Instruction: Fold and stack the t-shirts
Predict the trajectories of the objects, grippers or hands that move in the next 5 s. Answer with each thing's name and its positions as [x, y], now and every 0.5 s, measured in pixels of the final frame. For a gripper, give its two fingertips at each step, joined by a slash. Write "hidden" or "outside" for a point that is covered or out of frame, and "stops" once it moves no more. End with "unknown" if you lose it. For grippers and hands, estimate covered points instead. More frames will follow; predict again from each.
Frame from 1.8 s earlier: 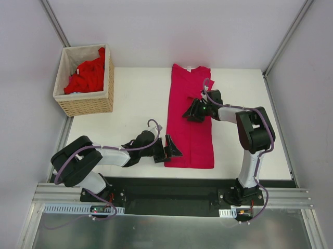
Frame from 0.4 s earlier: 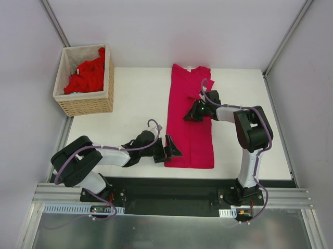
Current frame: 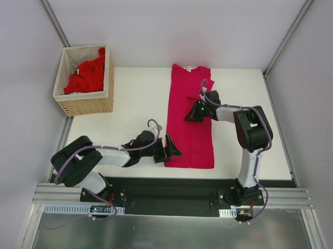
robot's left gripper: [170, 158]/[182, 154] [170, 158]/[182, 154] [170, 158]/[182, 154] [170, 158]/[182, 154] [168, 151]/[181, 149] [158, 166]/[171, 165] [157, 168]/[170, 167] [166, 164]/[176, 160] [159, 163]/[169, 160] [154, 165]/[164, 162] [154, 162]/[163, 157]
robot's right gripper: [184, 119]/[184, 119] [187, 118]/[187, 118] [188, 117]/[188, 117] [182, 110]/[192, 116] [194, 108]/[207, 111] [208, 154]/[222, 156] [210, 161]/[223, 164] [207, 144]/[224, 144] [168, 130]/[180, 128] [190, 130]/[196, 138] [207, 135]/[214, 139]

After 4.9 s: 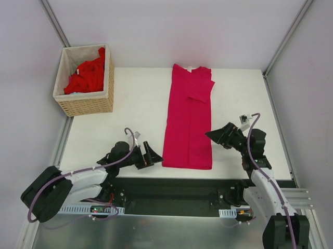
robot's left gripper: [153, 162]/[163, 158] [164, 162]/[169, 155] [164, 163]/[169, 156] [156, 157]/[161, 153] [153, 167]/[161, 161] [154, 168]/[162, 163] [157, 166]/[165, 162] [159, 164]/[165, 160] stops
robot's right gripper: [206, 133]/[213, 137] [207, 150]/[215, 156] stops

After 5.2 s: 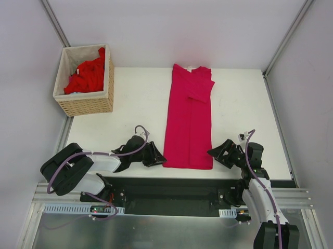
robot's right gripper: [207, 151]/[215, 158] [208, 152]/[215, 158] [208, 152]/[215, 158] [208, 152]/[215, 158] [209, 152]/[217, 158] [208, 156]/[217, 162] [204, 156]/[214, 162] [203, 156]/[213, 162] [199, 161]/[211, 166] [204, 164]/[211, 167] [208, 167]/[210, 168]

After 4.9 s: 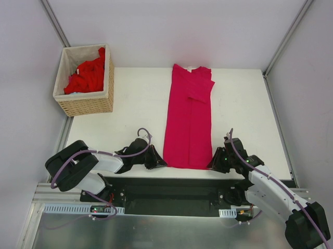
magenta t-shirt: [189, 119] [189, 118] [188, 117] [189, 112] [189, 108] [190, 105] [190, 104] [190, 101] stops
robot's left gripper: [165, 164]/[165, 164] [165, 164]/[165, 164] [162, 163]/[163, 163] [173, 148]/[173, 148] [168, 138]/[168, 138] [171, 127]/[172, 127] [171, 119]/[172, 119] [173, 107]/[173, 107] [173, 105]/[173, 105] [172, 98]/[173, 97] [167, 105]/[178, 98]
robot's right gripper: [207, 167]/[211, 168] [210, 168]/[210, 168] [208, 158]/[208, 158] [206, 152]/[206, 152] [206, 140]/[206, 140] [211, 131]/[211, 131] [212, 124]/[212, 124] [208, 115]/[208, 115] [208, 110]/[208, 110] [208, 102]/[209, 103] [202, 100]/[214, 108]

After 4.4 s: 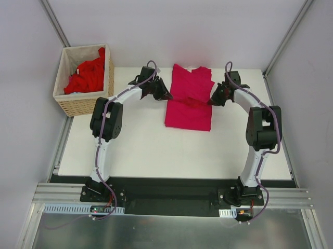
magenta t-shirt: [190, 99] [190, 99] [190, 99] [190, 99] [190, 99] [182, 106] [183, 114] [184, 123] [185, 131] stops
robot's left gripper: [172, 98]/[173, 97] [166, 105]/[178, 98] [170, 104]/[183, 98] [170, 120]/[183, 115] [171, 121]/[184, 115] [166, 132]/[177, 127] [163, 146]/[175, 142] [157, 159]/[170, 156] [157, 159]/[170, 156] [159, 171]/[173, 169] [161, 171]/[173, 167]
robot's right gripper: [208, 103]/[208, 103] [202, 100]/[214, 108] [193, 100]/[206, 106] [196, 112]/[209, 118] [196, 119]/[208, 125] [191, 125]/[203, 130] [190, 142]/[203, 146] [194, 154]/[207, 158] [199, 148]/[214, 151] [205, 156]/[220, 158] [205, 159]/[220, 161]

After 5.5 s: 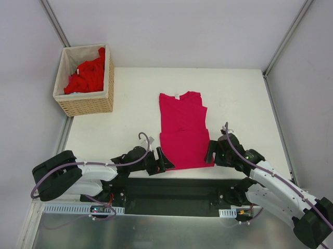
magenta t-shirt: [184, 132] [184, 132] [184, 132] [184, 132] [184, 132] [184, 132] [184, 132] [183, 131] [184, 131] [183, 129] [183, 123]
robot's left gripper: [165, 169]/[174, 166] [164, 171]/[169, 169] [166, 169]/[170, 167] [164, 169]/[167, 167] [164, 167]/[166, 166] [165, 166]/[166, 166] [164, 166]/[164, 166] [162, 165]/[163, 165] [162, 165]/[162, 165] [162, 162]/[162, 162] [162, 147]/[163, 147]
robot's right gripper: [205, 159]/[220, 161] [205, 159]/[219, 161] [205, 159]/[219, 161] [205, 158]/[218, 161] [205, 159]/[218, 161] [204, 158]/[218, 160] [201, 162]/[214, 165] [203, 163]/[209, 165] [206, 165]/[207, 165] [206, 160]/[206, 160] [204, 146]/[204, 146]

